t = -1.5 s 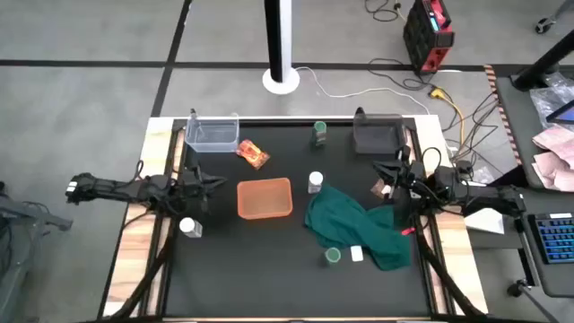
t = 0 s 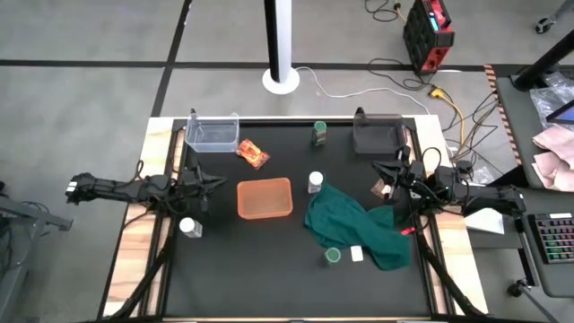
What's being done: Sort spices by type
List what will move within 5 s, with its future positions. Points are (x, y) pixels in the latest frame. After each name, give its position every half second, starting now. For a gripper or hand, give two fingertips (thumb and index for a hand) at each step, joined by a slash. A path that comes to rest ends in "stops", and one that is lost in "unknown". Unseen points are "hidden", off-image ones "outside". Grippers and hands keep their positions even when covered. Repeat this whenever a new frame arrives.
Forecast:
robot's left gripper: (228, 180)/(228, 180) (228, 180)/(228, 180) (228, 180)/(228, 180) (224, 172)/(224, 172) (203, 156)/(203, 156) (207, 146)/(207, 146) (208, 174)/(208, 174) (224, 173)/(224, 173) (244, 178)/(244, 178) (252, 156)/(252, 156) (250, 156)/(250, 156)
robot's right gripper: (368, 166)/(368, 165) (367, 166)/(368, 165) (368, 166)/(368, 165) (368, 166)/(368, 165) (383, 148)/(383, 148) (367, 130)/(367, 130) (362, 113)/(362, 113) (354, 107)/(354, 107) (351, 111)/(351, 111) stops

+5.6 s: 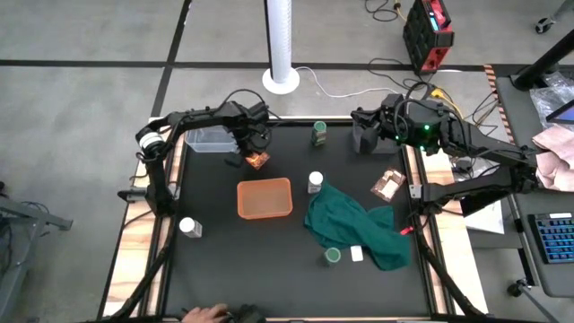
orange spice packet: (253, 153) (253, 153) (253, 153) (256, 151) (266, 139) (266, 137) (262, 177) (257, 192) (266, 198) (268, 198) (273, 201)
human hand: (226, 318)/(226, 306) (239, 308)/(225, 301) (240, 314)/(227, 308) (236, 319)/(224, 313) (237, 320)/(225, 314) outside outside outside outside outside outside
robot's left gripper: (253, 155)/(251, 157) (259, 149)/(253, 158) (258, 154)/(254, 159) (257, 157)/(256, 158) (271, 137)/(271, 137) (273, 145)/(273, 145) (263, 180)/(263, 180) (261, 191)/(261, 191) (269, 197)/(269, 197) (272, 194)/(273, 199) (272, 198)/(272, 201)

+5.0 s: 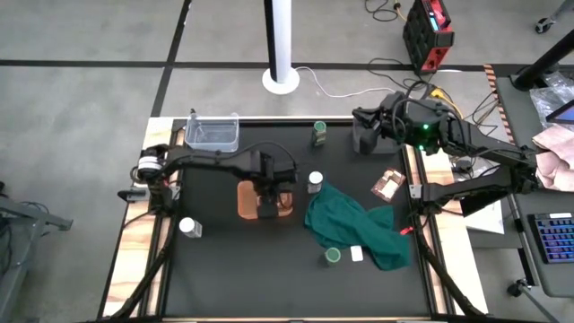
green-lidded spice jar: (319, 134) (319, 134) (319, 134) (319, 134) (319, 134) (319, 134) (320, 133) (323, 128) (326, 123) (349, 114) (369, 112)
robot's left gripper: (273, 197)/(273, 201) (268, 202)/(268, 202) (267, 182)/(267, 182) (256, 169)/(256, 169) (240, 150)/(240, 150) (235, 143)/(235, 143) stops
robot's right gripper: (353, 112)/(353, 112) (353, 115)/(353, 115) (352, 110)/(352, 110) (330, 102)/(330, 102) (318, 111)/(322, 109) (309, 124)/(324, 120) (310, 132)/(324, 126) (313, 133)/(321, 129) (316, 124)/(325, 121) (355, 108)/(365, 107) (372, 112)/(382, 111)

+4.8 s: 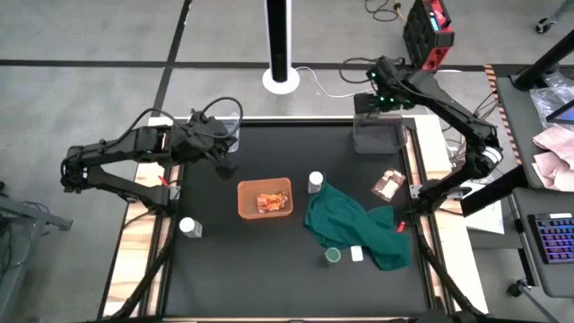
green-lidded spice jar: (370, 108) (368, 120) (365, 127) (361, 130) (362, 131) (362, 131) (364, 130) (364, 129) hidden hidden (364, 129)
robot's left gripper: (237, 139)/(237, 139) (237, 139)/(237, 139) (237, 139)/(237, 139) (236, 138)/(236, 138) (237, 137)/(237, 137) (237, 137)/(237, 137) (237, 137)/(237, 137) (237, 137)/(237, 137) (242, 139)/(242, 139) (254, 171)/(254, 171) (253, 168)/(253, 168)
robot's right gripper: (369, 107)/(380, 106) (367, 119)/(376, 118) (363, 122)/(372, 122) (359, 123)/(368, 123) (358, 125)/(368, 125) (357, 126)/(369, 125) (361, 121)/(376, 119) (365, 122)/(380, 119) (356, 142)/(366, 137) (381, 175)/(391, 167) (387, 190)/(399, 179)

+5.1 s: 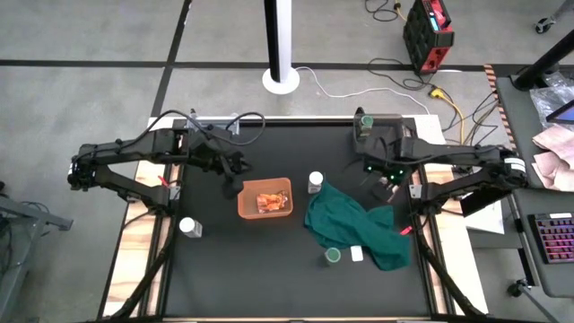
brown and orange spice packet: (388, 184) (388, 184) (388, 184) (387, 184) (374, 171) (359, 156) (336, 151) (302, 163) (274, 172) (268, 171) (265, 157)
robot's left gripper: (253, 168)/(253, 168) (253, 167)/(253, 167) (253, 165)/(253, 165) (254, 165)/(254, 165) (254, 163)/(254, 163) (264, 163)/(264, 164) (271, 152)/(272, 159) (278, 154)/(279, 169) (273, 163)/(274, 176) (262, 170)/(262, 171) (254, 156)/(254, 157)
robot's right gripper: (384, 193)/(396, 181) (377, 199)/(387, 189) (378, 201)/(389, 191) (380, 201)/(385, 197) (382, 195)/(382, 195) (363, 175)/(363, 175) (332, 158)/(332, 158) (296, 170)/(296, 170) (287, 174)/(287, 174) (285, 162)/(285, 161) (282, 147)/(285, 136)

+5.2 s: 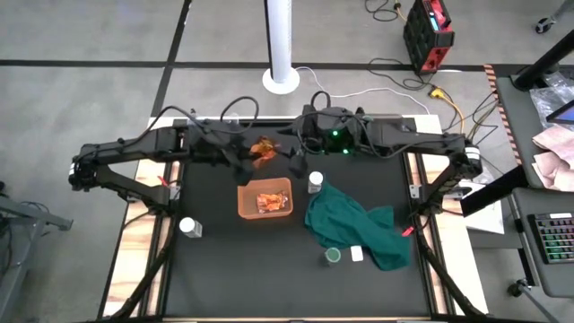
brown and orange spice packet: (264, 152) (266, 157) (264, 162) (260, 167) (257, 171) (262, 178) (263, 186) (262, 192) (263, 197) stops
robot's left gripper: (260, 153)/(261, 154) (263, 163)/(264, 164) (258, 167)/(258, 168) (252, 169)/(252, 171) (248, 172)/(249, 174) (235, 163)/(240, 172) (216, 124)/(226, 132) (208, 114)/(220, 121) stops
robot's right gripper: (274, 147)/(278, 131) (275, 140)/(279, 126) (283, 150)/(285, 136) (271, 165)/(273, 153) (266, 169)/(267, 169) (272, 175)/(272, 175) (274, 185)/(274, 185) (263, 196)/(263, 196) (264, 200)/(264, 200) stops

